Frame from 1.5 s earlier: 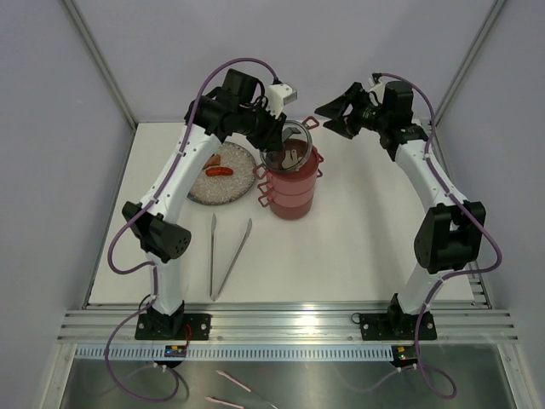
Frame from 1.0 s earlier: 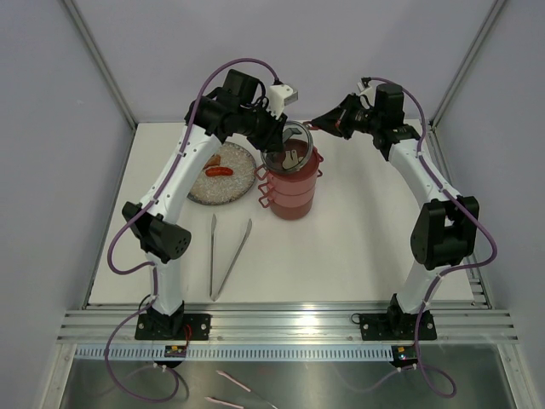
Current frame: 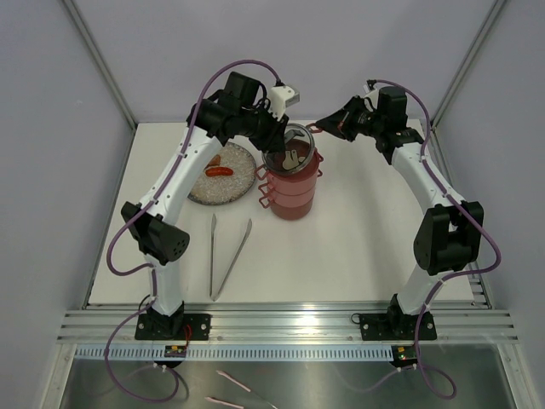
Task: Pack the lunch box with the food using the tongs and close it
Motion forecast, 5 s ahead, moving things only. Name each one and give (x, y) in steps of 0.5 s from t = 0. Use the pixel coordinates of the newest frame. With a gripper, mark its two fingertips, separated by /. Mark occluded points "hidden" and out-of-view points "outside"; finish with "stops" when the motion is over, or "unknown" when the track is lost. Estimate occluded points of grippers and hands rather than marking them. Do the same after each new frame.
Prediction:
robot's left gripper: (281, 146)/(285, 150) (282, 151)/(287, 155) (282, 151)/(296, 166) (281, 151)/(297, 168) (278, 145)/(296, 163) (274, 138)/(292, 151) (250, 144)/(271, 147) (245, 149)/(267, 150) (241, 134)/(241, 134) (258, 146)/(258, 146) (268, 148)/(268, 148)
robot's right gripper: (317, 125)/(317, 125) (319, 137)/(319, 137) (321, 138)/(321, 138) (323, 139)/(323, 139) (326, 143)/(326, 143) (326, 144)/(326, 144) (326, 143)/(326, 143) (321, 138)/(332, 146) (331, 136)/(331, 136) (315, 153)/(315, 153) (308, 148)/(308, 148)

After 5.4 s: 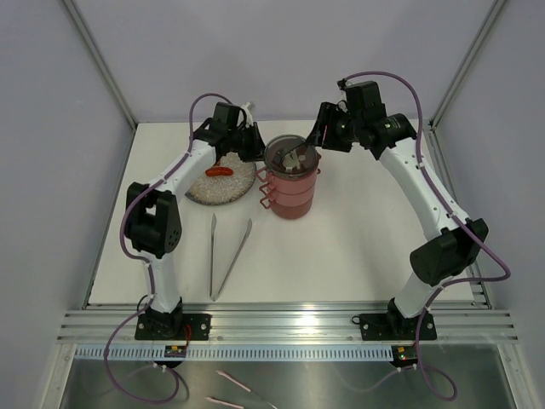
round transparent lid with red clasps: (290, 156) (297, 160) (304, 164) (309, 166) (314, 166) (317, 165) (323, 164) (324, 163) (320, 164) stops
pink stacked lunch box: (290, 183) (297, 186) (304, 189) (308, 190) (314, 190) stops
robot's left gripper: (272, 158)/(272, 158) (271, 167)/(271, 167) (280, 176)/(280, 176) (283, 184)/(283, 184) (290, 190)/(290, 190) stops
robot's right gripper: (307, 142)/(322, 145) (298, 150)/(321, 156) (298, 145)/(322, 149) (302, 157)/(324, 159) (307, 159)/(323, 160) (314, 159)/(321, 159) (319, 156)/(326, 156) (322, 157)/(328, 158) (318, 158)/(325, 159) stops

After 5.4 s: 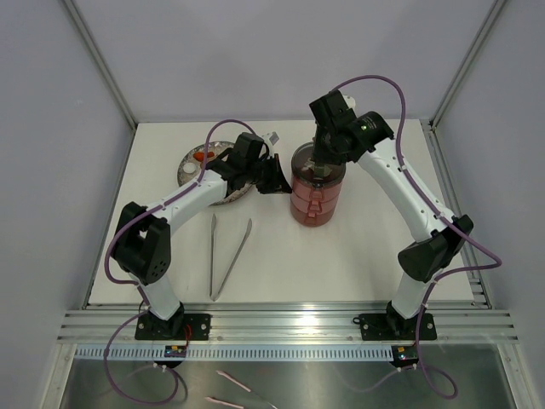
robot's left gripper: (292, 190)/(292, 190) (292, 191)/(292, 191) (292, 191)/(292, 191) (291, 192)/(291, 192) (279, 175)/(279, 175) (272, 178)/(272, 178) (272, 178)/(272, 178) (269, 178)/(269, 178) (273, 169)/(273, 169) (297, 158)/(297, 158) (298, 162)/(298, 162)
robot's right gripper: (317, 159)/(323, 160) (317, 159)/(324, 160) (318, 160)/(324, 161) (317, 161)/(324, 162) (318, 164)/(325, 164) (317, 165)/(324, 166) (313, 165)/(329, 166) (331, 158)/(358, 161) (360, 189)/(360, 189) (331, 196)/(331, 196) (322, 195)/(322, 195)

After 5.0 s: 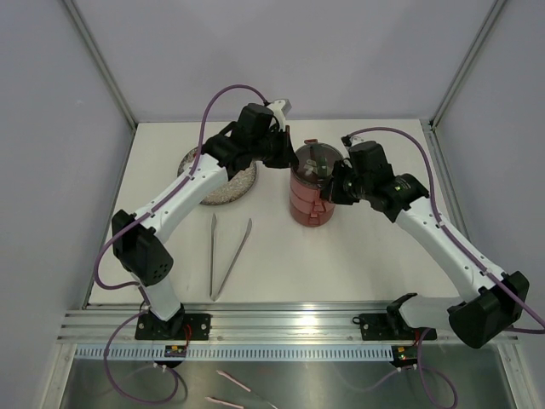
robot's left gripper: (298, 162)/(298, 162) (298, 161)/(298, 161) (282, 159)/(282, 159) (285, 169)/(285, 169) (287, 171)/(287, 171) (288, 173)/(288, 173) (289, 174)/(289, 174) (289, 174)/(289, 174) (289, 174)/(289, 174) (287, 177)/(287, 177) (284, 180)/(284, 180)
robot's right gripper: (323, 195)/(323, 195) (327, 193)/(327, 193) (345, 191)/(345, 191) (331, 198)/(331, 198) (330, 195)/(330, 195) (324, 193)/(324, 193) (324, 195)/(324, 195) (324, 195)/(324, 195) (328, 194)/(328, 194) (328, 207)/(328, 207) (328, 205)/(328, 205)

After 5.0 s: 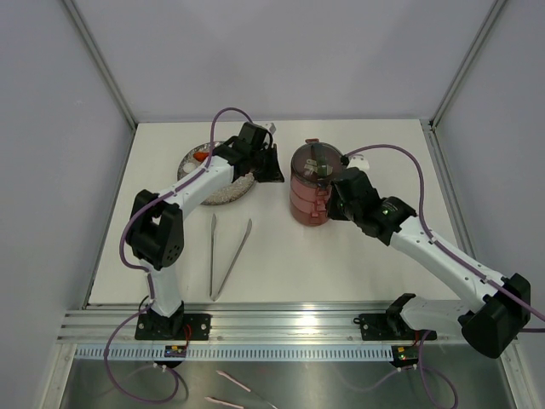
robot's right gripper: (328, 205)/(328, 205) (334, 207)/(334, 207) (328, 208)/(328, 208) (324, 209)/(324, 209) (327, 207)/(327, 207) (314, 206)/(314, 206) (322, 215)/(322, 215) (320, 215)/(320, 215) (302, 212)/(302, 212) (309, 208)/(309, 208) (305, 207)/(305, 207)

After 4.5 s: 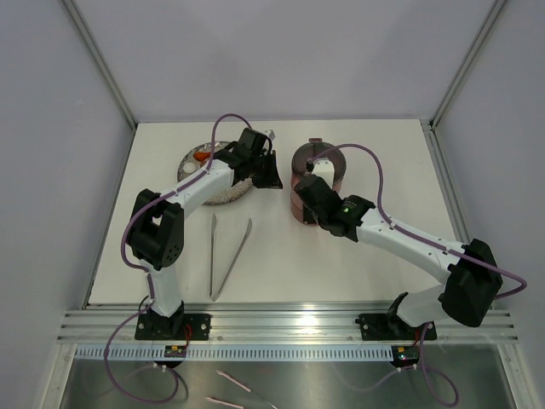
round transparent lid with red clasps: (319, 163) (319, 163) (319, 163) (319, 162) (319, 162) (319, 161) (318, 159) (317, 156) (315, 152) (314, 151) (312, 148)
pink stacked lunch box: (316, 187) (316, 187) (316, 187) (316, 187) (316, 187) (316, 186) (315, 183) (314, 181) (313, 177) (312, 176) (309, 173)
robot's left gripper: (282, 186)/(282, 186) (282, 186)/(282, 186) (282, 187)/(282, 187) (282, 186)/(282, 186) (279, 174)/(279, 174) stops
robot's right gripper: (309, 208)/(309, 208) (306, 206)/(306, 206) (318, 209)/(318, 209) (321, 213)/(321, 213) (332, 212)/(332, 212) (319, 219)/(319, 219) (311, 206)/(311, 206) (322, 213)/(322, 213) (314, 215)/(314, 215) (320, 208)/(320, 208) (313, 212)/(313, 212)

